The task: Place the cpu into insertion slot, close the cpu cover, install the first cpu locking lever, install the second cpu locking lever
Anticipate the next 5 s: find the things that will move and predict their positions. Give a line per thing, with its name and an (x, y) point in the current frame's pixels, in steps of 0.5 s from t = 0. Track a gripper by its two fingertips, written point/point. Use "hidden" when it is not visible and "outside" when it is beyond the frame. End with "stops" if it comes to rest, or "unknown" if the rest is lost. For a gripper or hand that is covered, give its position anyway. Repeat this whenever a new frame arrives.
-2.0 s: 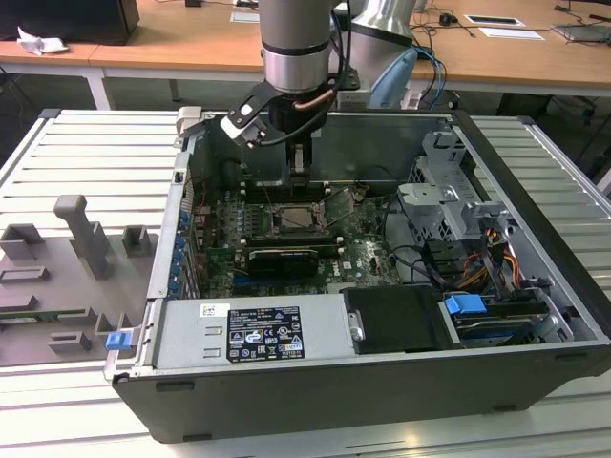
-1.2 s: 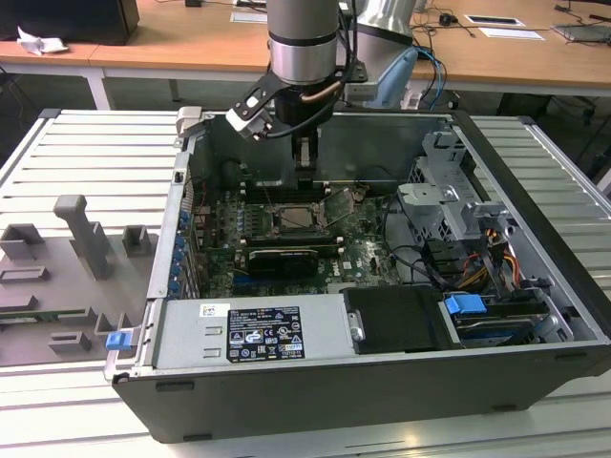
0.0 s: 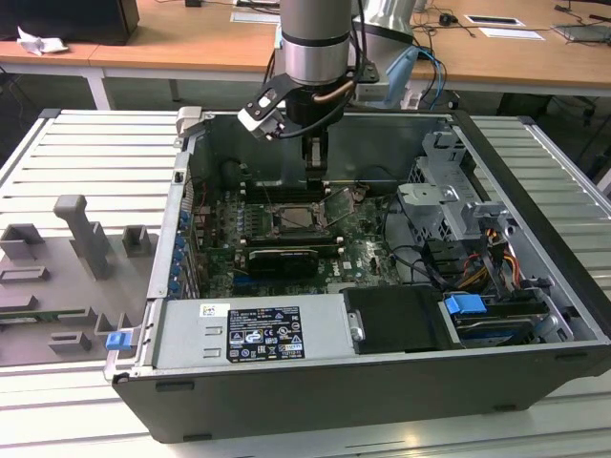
gripper: (315, 192)/(314, 192) (318, 192)/(318, 192) (320, 192)/(320, 192) (323, 192)/(323, 192) (325, 192)/(325, 192) (328, 192)/(328, 192) (332, 192)/(332, 192) (334, 192)/(334, 191) (339, 192)/(339, 191) (344, 192)/(344, 191) (348, 191)/(348, 191)

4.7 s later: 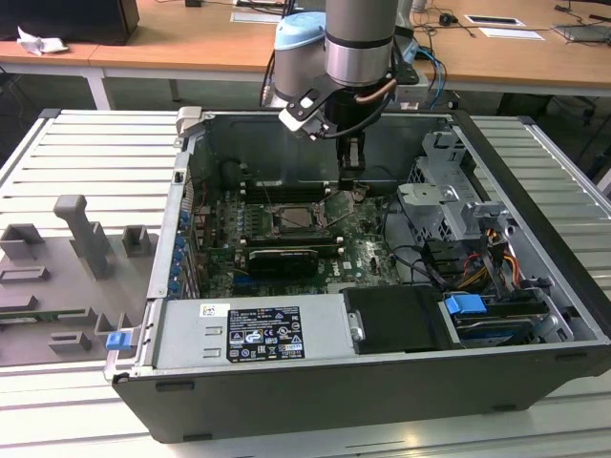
gripper: (346, 191)/(346, 191) (349, 191)/(349, 191) (352, 191)/(352, 191) (357, 191)/(357, 191) (359, 191)/(359, 191) (363, 191)/(363, 191) (365, 191)/(365, 191) (367, 191)/(367, 191) (372, 191)/(371, 191) (375, 191)/(375, 191) (380, 191)/(380, 191)

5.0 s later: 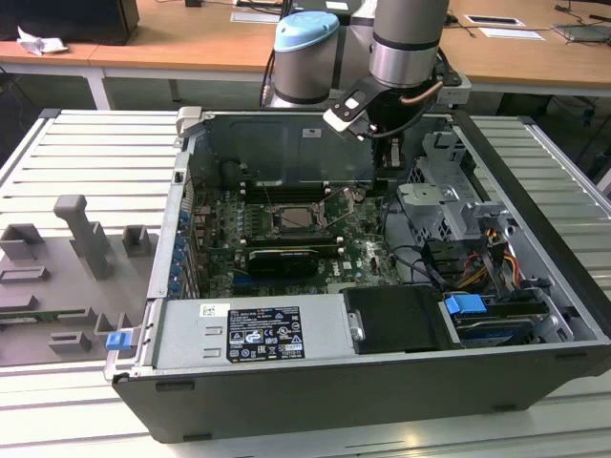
gripper: (380, 191)/(380, 191) (383, 191)/(383, 191) (387, 191)/(387, 190) (387, 191)/(387, 191) (379, 192)/(379, 191) (378, 193)/(378, 193) (373, 196)/(373, 196) (371, 201)/(371, 201) (371, 202)/(371, 202) (369, 204)/(369, 204) (362, 204)/(361, 204)

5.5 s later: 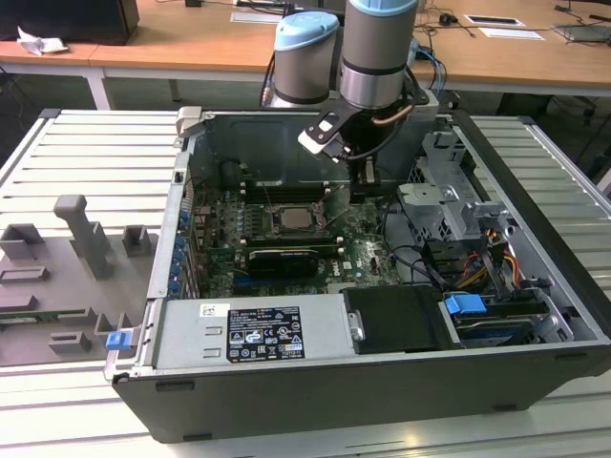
metal CPU socket cover: (335, 205) (329, 203) (325, 201) (322, 201) (322, 201) (321, 201) (319, 201) (318, 201) (311, 208) (302, 215) (298, 219)
gripper: (355, 204)/(355, 204) (347, 204)/(347, 204) (341, 204)/(341, 204) (340, 204)/(340, 204) (339, 204)/(339, 204) (338, 204)/(338, 204) (336, 204)/(336, 204) (335, 204)/(335, 204) (333, 204)/(333, 204) (327, 204)/(327, 204) (321, 208)/(321, 208)

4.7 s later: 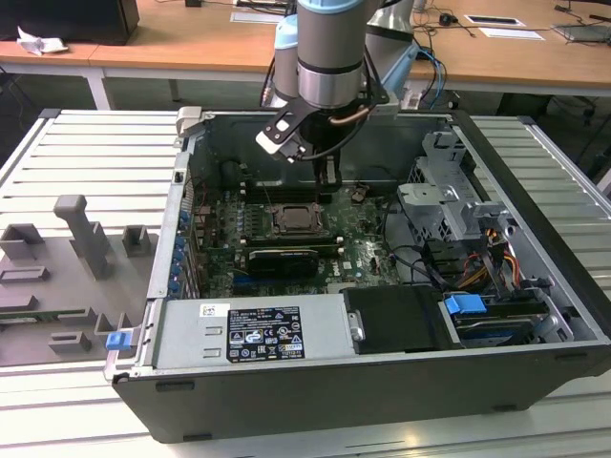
gripper: (324, 205)/(324, 205) (317, 210)/(317, 209) (303, 210)/(303, 210) (298, 211)/(298, 210) (297, 211)/(297, 210) (297, 208)/(297, 207) (297, 204)/(297, 204) (298, 200)/(298, 200) (298, 192)/(298, 191) stops

